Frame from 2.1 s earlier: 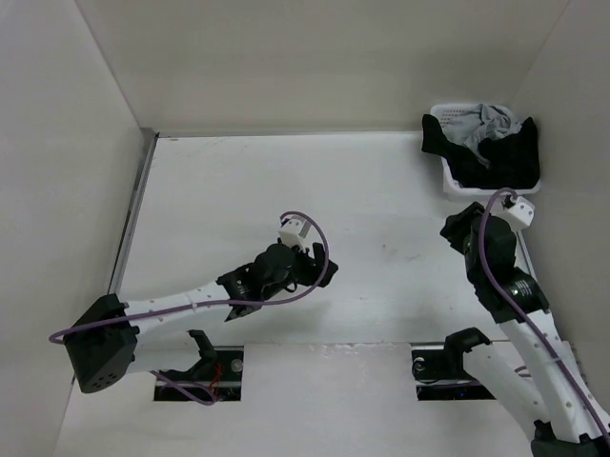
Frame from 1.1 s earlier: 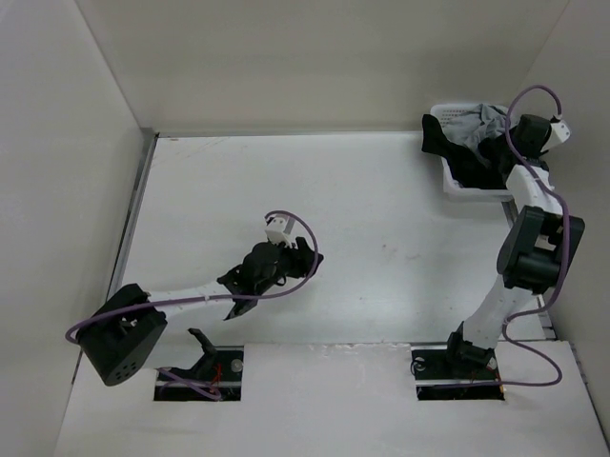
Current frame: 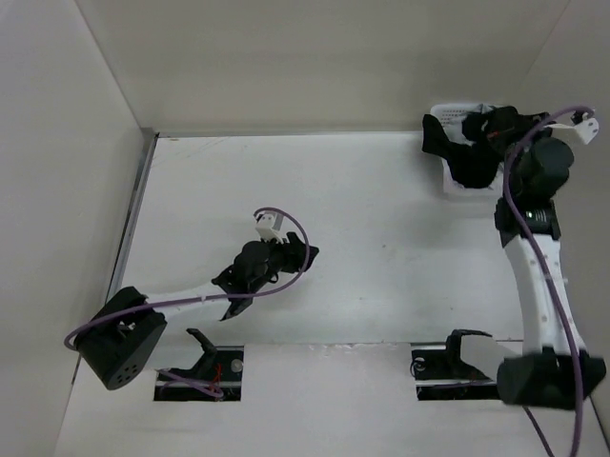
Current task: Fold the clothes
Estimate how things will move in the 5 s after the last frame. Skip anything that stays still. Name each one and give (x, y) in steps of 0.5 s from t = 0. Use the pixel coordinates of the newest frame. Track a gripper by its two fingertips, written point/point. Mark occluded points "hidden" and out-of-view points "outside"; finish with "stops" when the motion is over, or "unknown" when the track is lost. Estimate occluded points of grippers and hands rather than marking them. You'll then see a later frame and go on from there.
black tank top: (469, 151) (418, 231) (350, 257) (336, 229) (326, 209) (326, 209) (326, 209) (324, 207) (318, 208) (303, 221) (304, 221)
robot's left gripper: (302, 246)/(317, 247) (274, 225)/(288, 225) (262, 234)/(277, 230) (290, 250)/(299, 250) (366, 269)/(376, 276) (384, 275)/(393, 280) (375, 284)/(383, 287) (378, 284)/(381, 285) (283, 233)/(286, 232) (240, 260)/(242, 259) (241, 258)/(243, 256)
robot's right gripper: (505, 108)/(505, 108) (495, 84)/(495, 84) (325, 119)/(325, 119) (367, 151)/(367, 151) (446, 197)/(451, 203) (449, 207)/(454, 214) (451, 204)/(456, 212) (448, 206)/(453, 213) (393, 229)/(400, 234) (363, 257)/(373, 259) (358, 262)/(362, 263)

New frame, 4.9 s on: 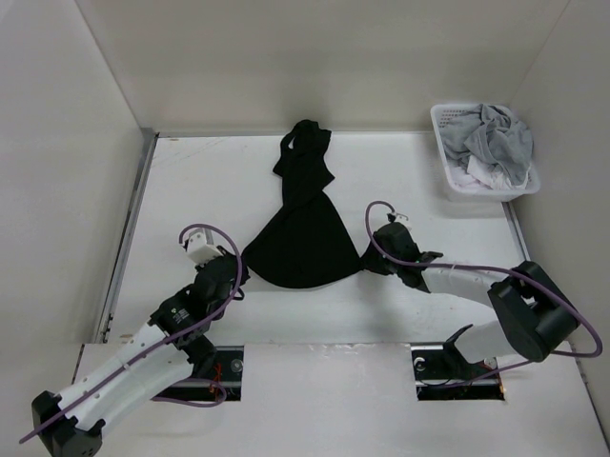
black tank top: (303, 222) (314, 216) (298, 226) (283, 236) (279, 238) (282, 237) (296, 234) (299, 240) (301, 190) (303, 88) (307, 207)
robot's left gripper: (241, 258)/(244, 257) (248, 248)/(251, 247) (208, 244)/(211, 243) (208, 249)/(211, 247) (214, 247)/(217, 245) (214, 246)/(217, 245) (186, 184)/(188, 183) (103, 127)/(105, 125) (198, 113)/(200, 111) (152, 57)/(155, 54) (202, 231)/(205, 229)
robot's right gripper: (360, 261)/(365, 262) (376, 244)/(376, 244) (360, 275)/(374, 275) (333, 297)/(344, 297) (320, 295)/(325, 296) (321, 294)/(321, 294) (398, 192)/(398, 192) (460, 111)/(460, 111) (397, 86)/(397, 86) (442, 47)/(442, 47) (394, 245)/(394, 245)

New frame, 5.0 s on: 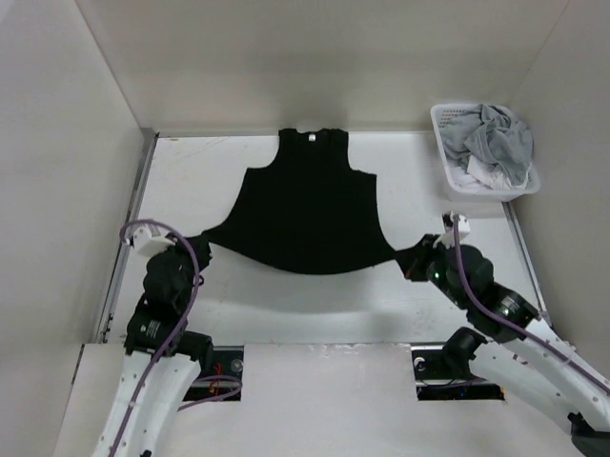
black tank top: (307, 211) (301, 246) (302, 211) (303, 190) (302, 192) (302, 192) (302, 193) (303, 203) (309, 247) (308, 269) (308, 239)
robot's left gripper: (202, 236)/(205, 234) (201, 266)/(203, 264) (214, 185)/(216, 182) (215, 180)/(225, 168) (220, 246)/(228, 236) (226, 237)/(230, 229) (229, 230)/(230, 227) (225, 223)/(226, 221) (189, 200)/(190, 199) (225, 209)/(227, 207) (229, 193)/(231, 191)
robot's right gripper: (393, 251)/(393, 251) (379, 309)/(379, 309) (380, 176)/(380, 176) (374, 158)/(380, 162) (373, 228)/(373, 228) (372, 229)/(380, 233) (372, 229)/(377, 234) (381, 225)/(381, 225) (434, 210)/(434, 210) (393, 201)/(393, 201) (387, 191)/(387, 191)

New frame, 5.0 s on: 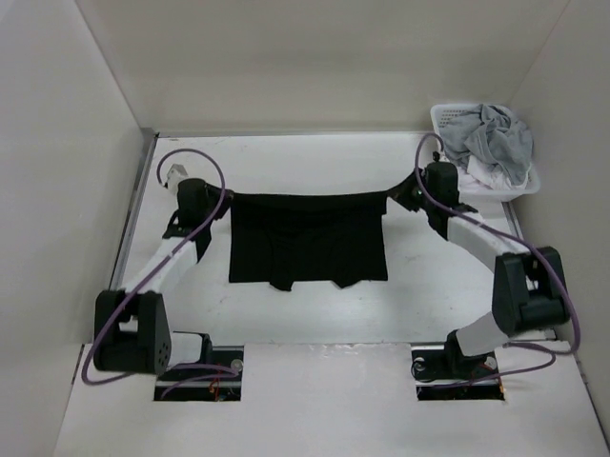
black tank top: (308, 238) (306, 256) (308, 259) (308, 259) (320, 256) (336, 253) (349, 251) (341, 252) (333, 253) stops
robot's left gripper: (229, 193)/(231, 191) (217, 238)/(219, 236) (221, 271)/(223, 268) (223, 262)/(228, 257) (254, 253)/(260, 249) (260, 244)/(266, 240) (275, 243)/(285, 238) (247, 242)/(257, 235) (260, 257)/(273, 250) (276, 253)/(286, 250) (285, 229)/(294, 225)
robot's right gripper: (387, 191)/(387, 191) (392, 240)/(392, 240) (394, 270)/(394, 270) (392, 265)/(402, 272) (379, 256)/(387, 262) (394, 252)/(394, 252) (370, 215)/(370, 215) (295, 261)/(305, 259) (372, 240)/(372, 240) (366, 248)/(366, 248) (303, 265)/(308, 264)

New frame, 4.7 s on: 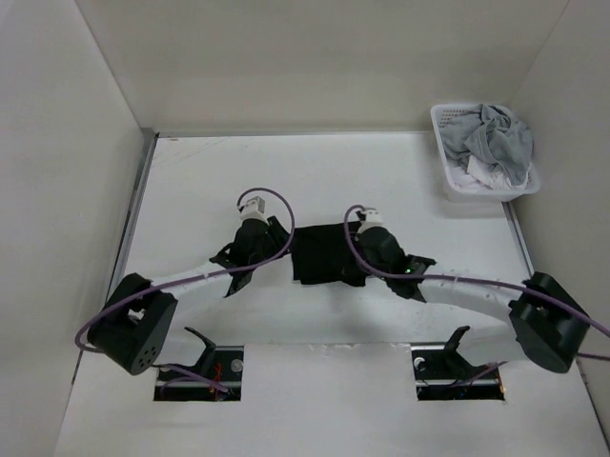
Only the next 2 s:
robot's left gripper: (285, 241)/(294, 238) (287, 229)/(296, 225) (296, 228)/(300, 226) (297, 228)/(299, 227) (276, 227)/(287, 220)
robot's right gripper: (331, 259)/(332, 259) (299, 267)/(305, 266) (302, 273)/(302, 273) (302, 283)/(302, 283) (301, 279)/(309, 276)

